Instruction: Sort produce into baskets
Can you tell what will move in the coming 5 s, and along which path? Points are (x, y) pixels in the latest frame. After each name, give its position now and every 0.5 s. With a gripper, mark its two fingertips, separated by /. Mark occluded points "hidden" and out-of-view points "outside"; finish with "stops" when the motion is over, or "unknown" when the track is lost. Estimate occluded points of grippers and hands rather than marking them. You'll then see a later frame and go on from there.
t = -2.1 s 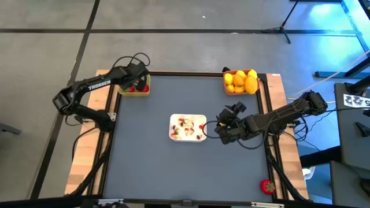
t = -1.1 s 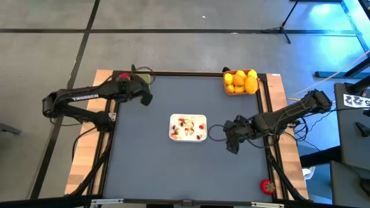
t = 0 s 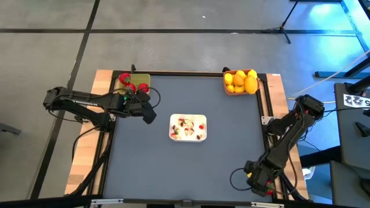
red strawberry: (267, 187) (267, 187) hidden hidden hidden (222, 137) (213, 133) (200, 136) (190, 137) (187, 139) (180, 130)
robot's left gripper: (144, 99)/(153, 108) (144, 99)/(153, 108) (144, 99)/(153, 108) (144, 99)/(153, 108) (144, 99)/(154, 108) (154, 105)/(161, 117) (165, 114)/(169, 127) (180, 126)/(181, 141) (188, 131)/(188, 147) (188, 134)/(188, 146) (185, 131)/(186, 143)
robot's right gripper: (261, 190)/(266, 178) (265, 193)/(269, 181) (269, 193)/(273, 182) (265, 191)/(268, 182) (248, 174)/(251, 165) (225, 146)/(228, 138) (214, 138)/(217, 129) (201, 141)/(203, 132) (191, 144)/(192, 134) (189, 146)/(190, 136) (195, 144)/(198, 129)

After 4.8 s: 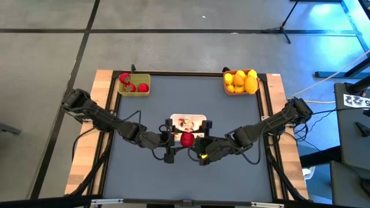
red strawberry: (187, 140) (169, 115) hidden hidden hidden hidden hidden (136, 79) stops
robot's left gripper: (188, 134)/(188, 146) (172, 116)/(176, 127) (144, 86)/(152, 93) (134, 77)/(143, 82) (133, 77)/(142, 81) (129, 75)/(141, 81) (139, 78)/(151, 86) (148, 88)/(157, 97) (154, 97)/(157, 101) (156, 101)/(156, 101) (158, 106)/(158, 106)
robot's right gripper: (189, 147)/(190, 134) (209, 143)/(213, 127) (218, 137)/(225, 126) (220, 140)/(226, 130) (219, 141)/(225, 130) (218, 140)/(224, 130) (215, 143)/(221, 132) (212, 143)/(217, 133) (219, 135)/(221, 129) (221, 127)/(221, 125) (222, 122)/(222, 122)

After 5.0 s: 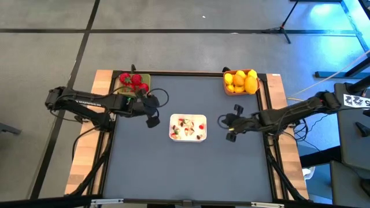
robot's left gripper: (158, 106)/(158, 106) (159, 116)/(159, 116) (150, 108)/(150, 108) (152, 117)/(152, 117) (147, 117)/(147, 117) (146, 114)/(146, 114) stops
robot's right gripper: (222, 122)/(222, 122) (222, 124)/(222, 124) (226, 119)/(226, 119) (229, 121)/(229, 121) stops

